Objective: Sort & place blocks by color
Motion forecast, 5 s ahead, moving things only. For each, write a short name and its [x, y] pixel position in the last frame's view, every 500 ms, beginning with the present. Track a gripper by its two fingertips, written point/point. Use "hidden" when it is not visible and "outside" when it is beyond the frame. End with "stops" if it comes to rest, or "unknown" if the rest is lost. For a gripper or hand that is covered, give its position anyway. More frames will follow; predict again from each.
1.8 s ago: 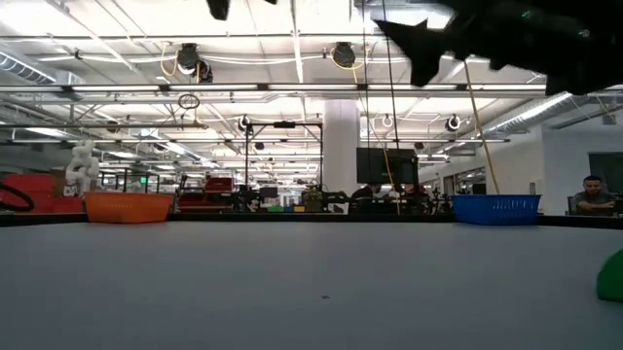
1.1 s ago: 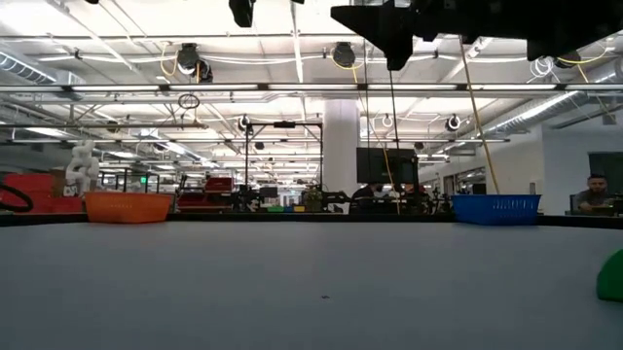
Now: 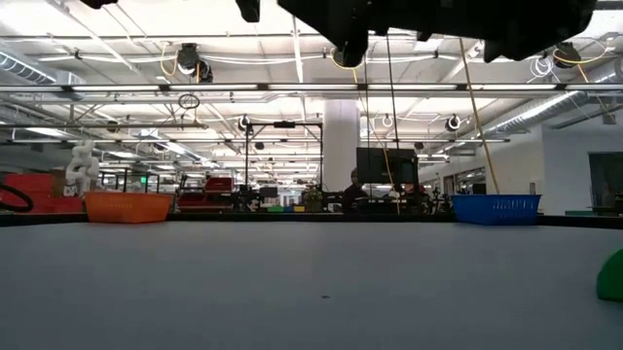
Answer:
green block: hidden hidden hidden [329, 17] [529, 21] hidden hidden hidden hidden hidden hidden
robot's right gripper: outside/[283, 2] outside outside/[280, 2] [299, 34]/[298, 44] [563, 49]/[543, 75] outside outside outside outside outside outside/[595, 155]

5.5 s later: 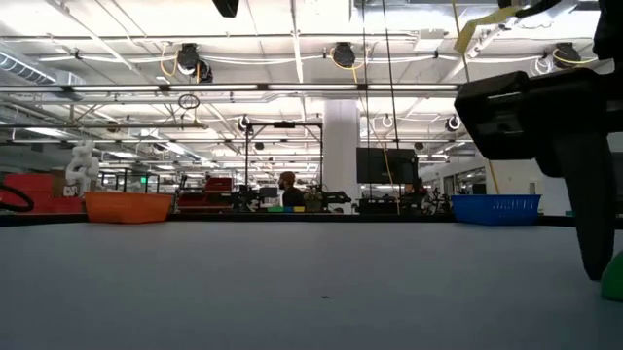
green half-round block: [620, 276] [585, 267] [573, 259] [571, 258] [571, 258] [571, 258] [546, 250] [121, 225] [104, 223] [87, 222] [70, 221]
robot's left gripper: outside outside outside outside outside outside outside outside [238, 7]/outside [109, 174]/[124, 176] [62, 181]/[78, 190]
robot's right gripper: outside/[601, 267] outside/[556, 268] [569, 164]/[554, 163] [566, 137]/[539, 152] [551, 164]/[502, 190] [585, 257]/[535, 266] [578, 263]/[542, 259] [554, 239]/[542, 236] [429, 159]/[422, 158] [354, 137]/[353, 136] [355, 135]/[352, 135]

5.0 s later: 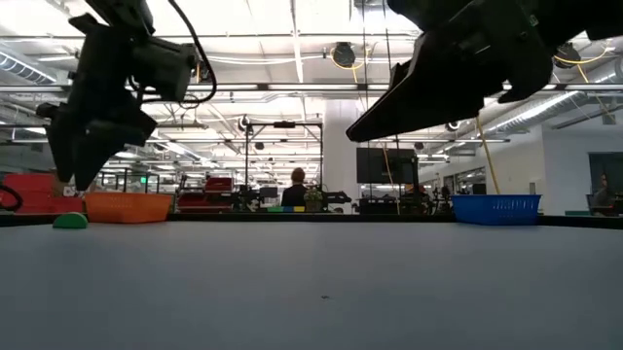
green half-round block: [70, 221] [70, 221] [70, 221] [70, 221] [70, 221] [85, 221] [92, 222] [95, 222] [95, 222] [116, 205] [192, 140]
robot's left gripper: [62, 181]/[78, 190] [63, 199]/[70, 208] [66, 204]/[65, 211] [63, 206]/[64, 210] [61, 206]/[63, 209] [60, 226]/[63, 229] [71, 223]/[68, 226] [98, 215]/[96, 218] [93, 224]/[91, 228] [91, 225]/[91, 229] [133, 218]/[134, 219]
robot's right gripper: [355, 135]/[352, 135] [353, 111]/[346, 121] [355, 115]/[347, 124] [357, 116]/[349, 124] [357, 116]/[349, 124] [357, 116]/[349, 124] [359, 122]/[351, 128] [360, 123]/[352, 130] [360, 123]/[352, 130] [360, 123]/[352, 130] [351, 122]/[346, 128]

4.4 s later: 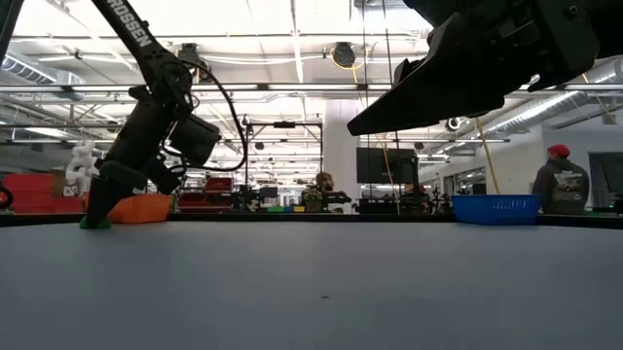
green half-round block: [95, 222] [172, 157] [248, 93] [283, 49] [291, 32] [306, 25] [320, 24] [327, 26] hidden hidden hidden
robot's left gripper: [90, 223]/[90, 229] [99, 225]/[99, 227] [258, 133]/[259, 125] [306, 48]/[302, 32] [301, 37]/[296, 17] [313, 45]/[311, 20] [336, 56]/[335, 29] [334, 53]/[332, 25] [328, 78]/[325, 43] [326, 85]/[324, 52] [338, 58]/[335, 22]
robot's right gripper: [360, 123]/[352, 130] [359, 124]/[351, 130] [329, 88]/[332, 91] outside/[314, 7] outside [299, 21]/outside [299, 35]/[307, 12] [307, 63]/[310, 41] [329, 35]/[334, 20] outside outside

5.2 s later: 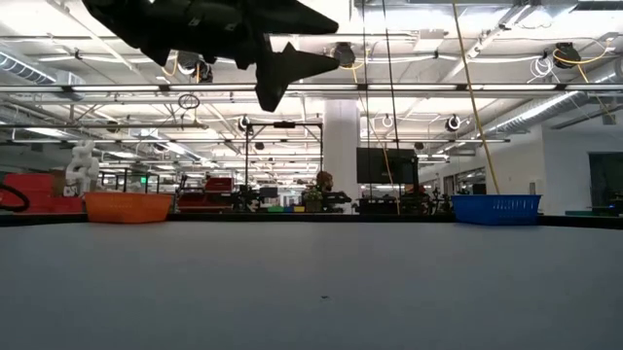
robot's left gripper: [338, 62]/[336, 28] [335, 71]/[333, 39] [333, 73]/[332, 42] [306, 36]/[305, 16] [255, 32]/[254, 31] [213, 56]/[213, 56] [183, 88]/[183, 88] [182, 96]/[182, 96] [178, 105]/[177, 105] [168, 120]/[168, 120] [161, 120]/[161, 120]
robot's right gripper: outside outside outside outside [504, 66]/[502, 68] [481, 76]/[481, 77] [473, 93]/[473, 93] [476, 111]/[476, 111] [477, 109]/[477, 109] [488, 125]/[488, 125] [490, 130]/[490, 130]

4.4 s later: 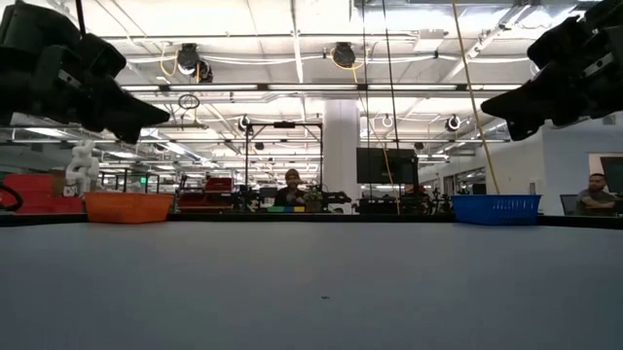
robot's left gripper: [169, 115]/[168, 115] [161, 113]/[161, 113] [163, 136]/[163, 136] [166, 140]/[165, 140] [169, 132]/[168, 132] stops

